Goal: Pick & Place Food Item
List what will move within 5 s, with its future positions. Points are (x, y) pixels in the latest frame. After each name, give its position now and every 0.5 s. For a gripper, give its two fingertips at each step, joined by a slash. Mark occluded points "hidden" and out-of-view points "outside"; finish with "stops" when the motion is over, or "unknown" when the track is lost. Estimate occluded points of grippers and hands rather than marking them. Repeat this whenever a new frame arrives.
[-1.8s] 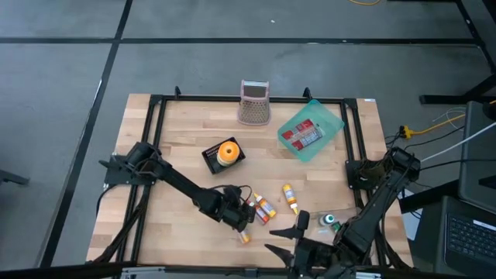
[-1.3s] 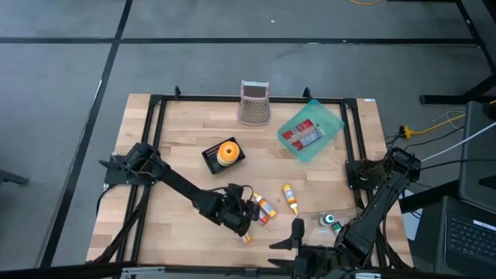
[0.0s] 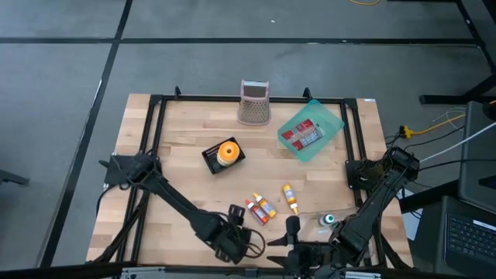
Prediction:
orange sauce bottle: hidden hidden hidden hidden hidden (209, 212) (222, 220) (239, 238) (240, 266) (245, 269) (250, 270)
robot's left gripper: (243, 226)/(239, 237) (244, 223)/(237, 232) (252, 226)/(246, 235) (254, 229)/(251, 235) (255, 222)/(255, 229) (221, 208)/(224, 215) (225, 209)/(229, 217) (246, 239)/(247, 249) (242, 277)/outside outside (248, 277)/outside
robot's right gripper: (267, 257)/(266, 245) (264, 250)/(265, 237) (262, 249)/(262, 237) (262, 249)/(262, 237) (262, 249)/(262, 237) (265, 252)/(264, 240) (260, 240)/(263, 228) (261, 240)/(263, 228) (259, 264)/(259, 250) (259, 269)/(258, 256) (259, 271)/(258, 258)

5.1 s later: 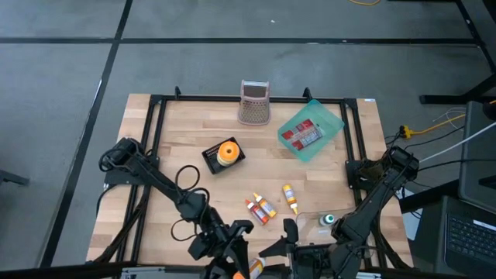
orange sauce bottle: (250, 270) (251, 271) (251, 272) (251, 272) (251, 272) (255, 259) (278, 238) (309, 226) (317, 235) (315, 239) hidden
robot's left gripper: outside outside outside outside (257, 274)/outside (255, 261)/outside (239, 256)/(238, 273) (242, 254)/(242, 270) (243, 251)/(243, 267) (244, 225)/(246, 239) (244, 211)/(243, 223)
robot's right gripper: (260, 272)/(258, 258) (260, 273)/(258, 259) (260, 276)/(258, 262) (258, 273)/(257, 265) (258, 271)/(257, 263) (261, 263)/(260, 256) (284, 233)/(285, 227) (317, 234)/(319, 228) (327, 245)/(331, 236) (307, 240)/(313, 226) (285, 233)/(292, 218)

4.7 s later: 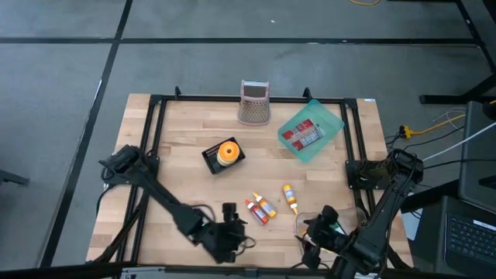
red sauce bottle: (258, 212) (258, 212) (258, 212) (258, 212) (258, 212) (259, 212) (264, 210) (269, 208) (283, 212) (305, 218) (317, 230)
robot's left gripper: (248, 223)/(247, 236) (247, 203)/(245, 214) (246, 197)/(243, 206) (251, 198)/(248, 208) (253, 202)/(249, 211) (254, 205)/(251, 213) (255, 206)/(253, 211) (265, 202)/(263, 208) (269, 202)/(268, 208) (298, 213)/(296, 219) (312, 222)/(308, 232)
robot's right gripper: (296, 236)/(303, 221) (284, 232)/(290, 216) (284, 232)/(290, 216) (284, 230)/(290, 216) (284, 230)/(290, 216) (284, 231)/(289, 216) (283, 230)/(289, 215) (279, 236)/(284, 220) (290, 270)/(292, 249) outside/(328, 257) outside/(325, 258)

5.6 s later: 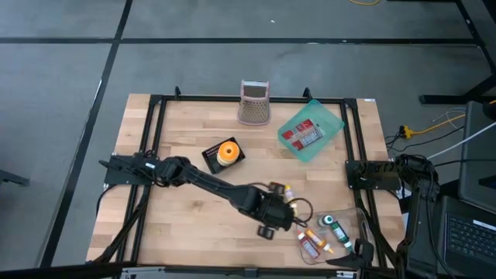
yellow bottle with yellow cap: hidden hidden hidden hidden (279, 210) (277, 233) (274, 241) (276, 246) (274, 255) stops
robot's left gripper: (284, 206)/(281, 216) (269, 201)/(269, 212) (265, 201)/(267, 211) (264, 203)/(265, 208) (269, 202)/(269, 208) (269, 226)/(268, 233) (266, 233)/(265, 240) (269, 240)/(268, 247) (267, 247)/(265, 254) stops
robot's right gripper: outside/(326, 263) outside/(320, 264) outside/(316, 266) outside/(316, 267) (309, 277)/(312, 255) (287, 259)/(290, 240) (286, 261)/(289, 242) (284, 263)/(286, 243) (283, 266)/(284, 246) (274, 264)/(275, 245) (274, 267)/(275, 248)

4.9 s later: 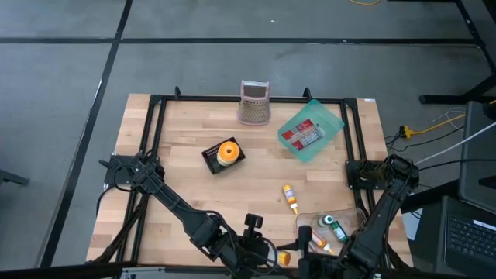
yellow bottle with yellow cap: (274, 255) (274, 255) (274, 249) (301, 237) (318, 232) (330, 237) (332, 250) stops
robot's left gripper: (267, 246)/(266, 253) (267, 247)/(265, 254) (256, 223)/(254, 241) (231, 223)/(233, 240) (229, 225)/(232, 242) (233, 224)/(237, 241) (250, 217)/(253, 231) (269, 199)/(267, 213) (281, 191)/(274, 202) (286, 182)/(277, 191) (290, 186)/(280, 192)
robot's right gripper: (274, 268)/(275, 248) (274, 262)/(274, 252) (275, 256)/(276, 246) (293, 235)/(296, 226) (322, 239)/(326, 231) (330, 242)/(334, 234) (323, 245)/(330, 233) (310, 252)/(315, 238) (307, 261)/(310, 246) (305, 265)/(308, 250) (300, 263)/(303, 249)

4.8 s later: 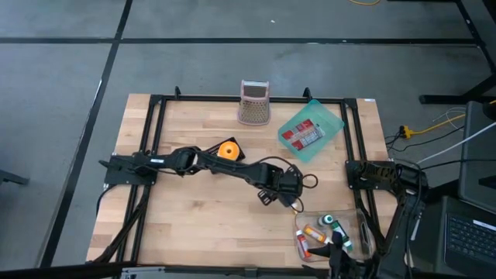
yellow bottle with yellow cap: (332, 252) (332, 252) (332, 252) (332, 252) (332, 252) (332, 252) (332, 252) (332, 252) (332, 252) (327, 254) (322, 256)
yellow bottle with white cap: (290, 198) (290, 198) (291, 197) (294, 189) (298, 184) (302, 197) (307, 226) (313, 244) (317, 244) (316, 238) (314, 239)
robot's left gripper: (291, 183)/(281, 190) (291, 185)/(280, 191) (290, 189)/(280, 194) (286, 191)/(281, 195) (290, 178)/(287, 182) (296, 186)/(293, 191) (301, 208)/(297, 212) (311, 234)/(307, 239) (311, 237)/(308, 242) (310, 228)/(307, 233) (311, 227)/(304, 237)
robot's right gripper: (303, 264)/(306, 250) (296, 261)/(300, 247) (291, 257)/(296, 244) (291, 257)/(295, 244) (291, 256)/(295, 240) outside/(338, 277) outside outside outside outside outside

